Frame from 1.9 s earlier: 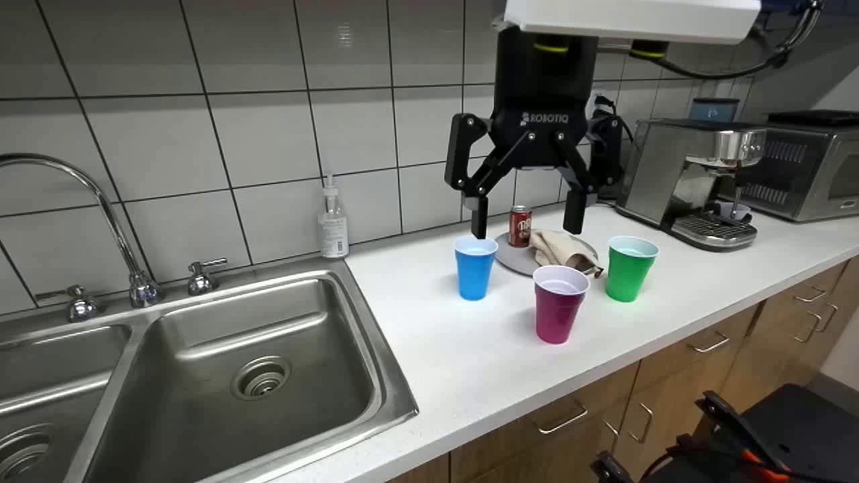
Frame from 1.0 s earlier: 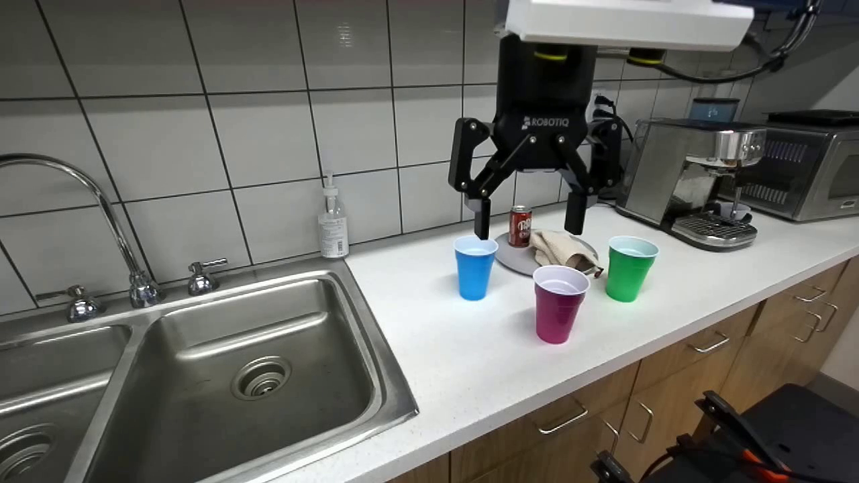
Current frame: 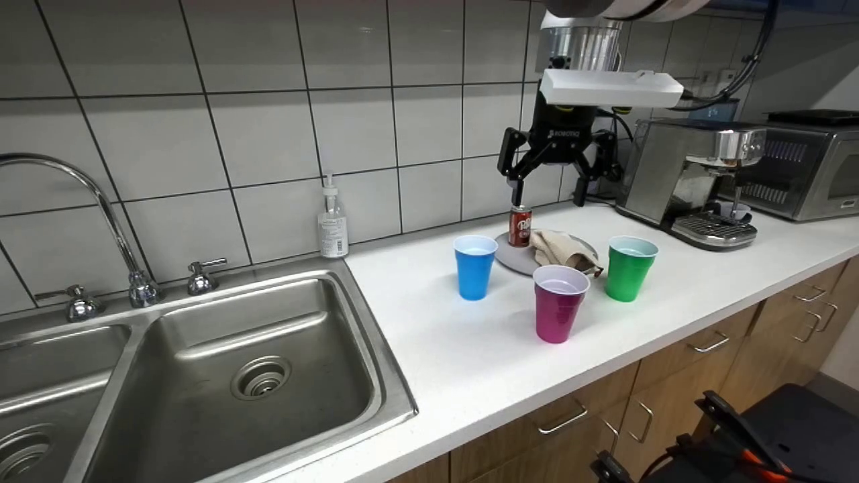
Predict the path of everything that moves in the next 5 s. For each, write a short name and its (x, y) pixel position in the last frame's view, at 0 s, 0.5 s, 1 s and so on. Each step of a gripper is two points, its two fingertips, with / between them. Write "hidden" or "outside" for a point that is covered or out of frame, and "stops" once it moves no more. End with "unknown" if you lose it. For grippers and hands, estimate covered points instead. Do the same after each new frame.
beige cloth: (564, 252) (564, 252) (564, 252) (564, 252) (564, 252) (564, 252) (564, 252) (566, 252) (567, 252) (567, 246) (571, 235)
gripper: (575, 203)/(519, 205) (566, 197)/(518, 199) (570, 195)/(528, 197) (571, 205)/(532, 210) (577, 224)/(540, 232) (575, 232)/(540, 241) (575, 239)/(541, 248) (573, 243)/(545, 251) (562, 247)/(554, 249) (559, 239)/(556, 240) (571, 215)/(568, 215)

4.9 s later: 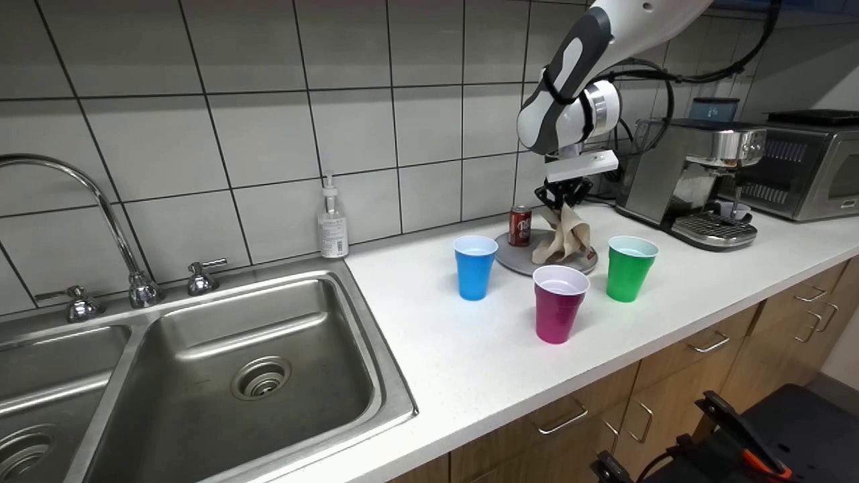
beige cloth: (565, 237) (587, 228) (614, 225) (644, 225) (660, 245) (662, 267) stops
gripper: (566, 220)/(562, 221) (591, 207)/(587, 208) (620, 206)/(616, 207) (654, 208)/(650, 209) (671, 211)/(657, 212) (673, 204)/(634, 207) (642, 198)/(600, 201) (646, 199)/(604, 202) (646, 199)/(604, 202) (635, 199)/(594, 201) (605, 200)/(567, 202)

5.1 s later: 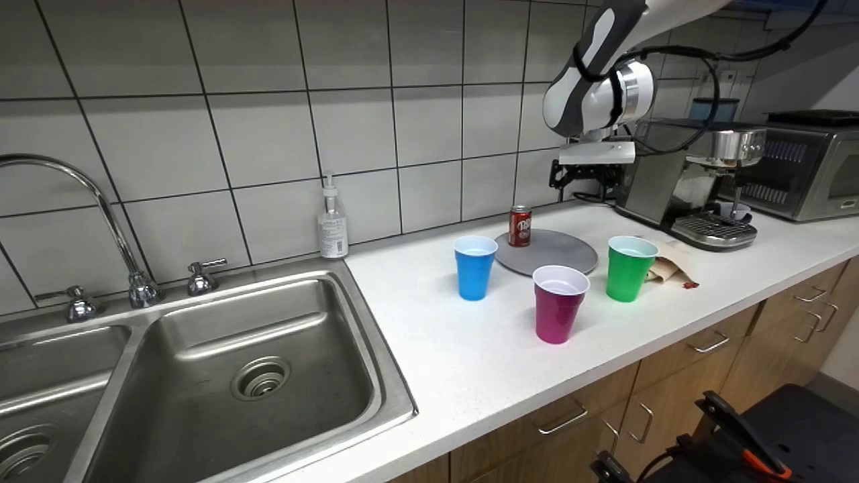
gripper: (602, 200)/(563, 201) (581, 199)/(544, 199) (569, 202)/(533, 201) (558, 203)/(523, 203) (549, 206)/(516, 205) (541, 209)/(508, 209) (539, 214)/(507, 214) (533, 218)/(509, 218) (533, 218)/(512, 218) (532, 214)/(510, 214) (516, 210)/(495, 211)

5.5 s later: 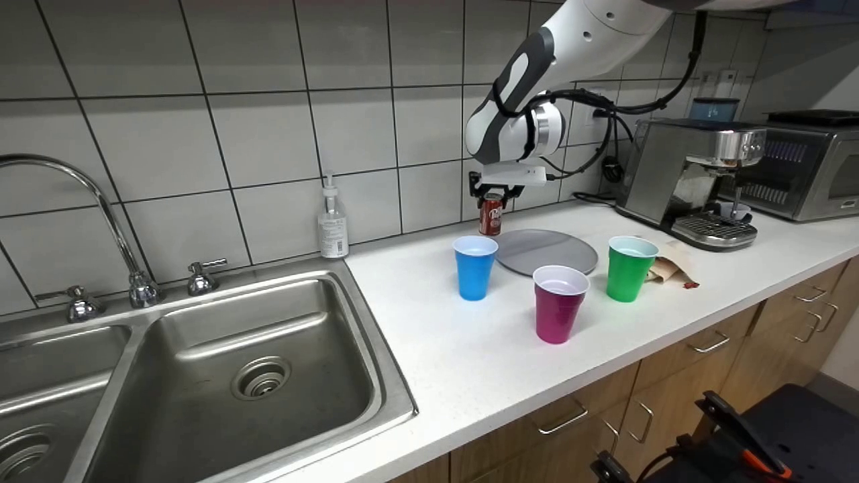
red soda can: (491, 215) (485, 225) (478, 236) (478, 242) stops
gripper: (501, 206)/(480, 207) (493, 217)/(471, 218) (487, 228)/(465, 230) (488, 232)/(466, 235) (495, 226)/(462, 230) (513, 217)/(480, 222) (514, 210)/(482, 215) (526, 208)/(495, 213) (529, 211)/(500, 216) (519, 225)/(490, 231) (515, 227)/(486, 233)

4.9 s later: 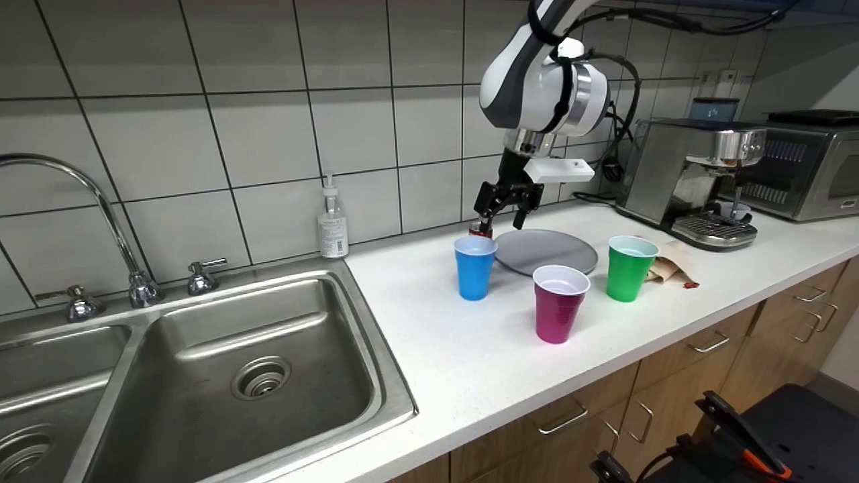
blue plastic cup: (474, 267) (474, 267) (474, 267) (474, 267) (474, 267) (474, 267) (474, 267) (480, 259) (486, 251) (496, 240) (516, 221)
gripper: (515, 227)/(486, 233) (515, 227)/(486, 233) (515, 227)/(486, 233) (515, 231)/(485, 237) (509, 237)/(480, 244) (503, 243)/(475, 251) (495, 248)/(479, 253) (488, 251)/(486, 252) (492, 248)/(491, 248) (513, 227)/(511, 227) (534, 209)/(533, 209)

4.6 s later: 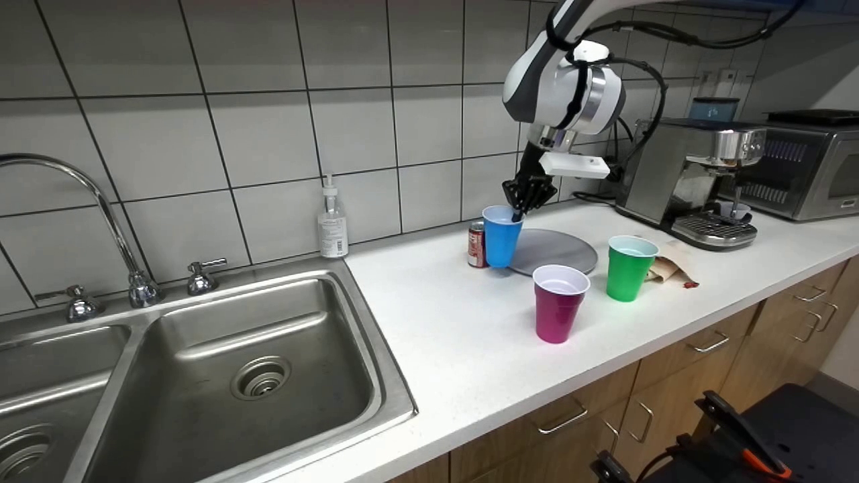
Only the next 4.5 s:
blue plastic cup: (501, 236) (518, 219) (519, 224) (524, 230) (528, 235) (530, 238) stops
gripper: (518, 223)/(517, 223) (536, 207)/(534, 207) (536, 213)/(535, 213) (544, 220)/(542, 220) (546, 223)/(545, 223) (547, 227)/(545, 227) (552, 228)/(536, 229) (564, 218)/(531, 219) (577, 205)/(543, 206) (589, 204)/(553, 205)

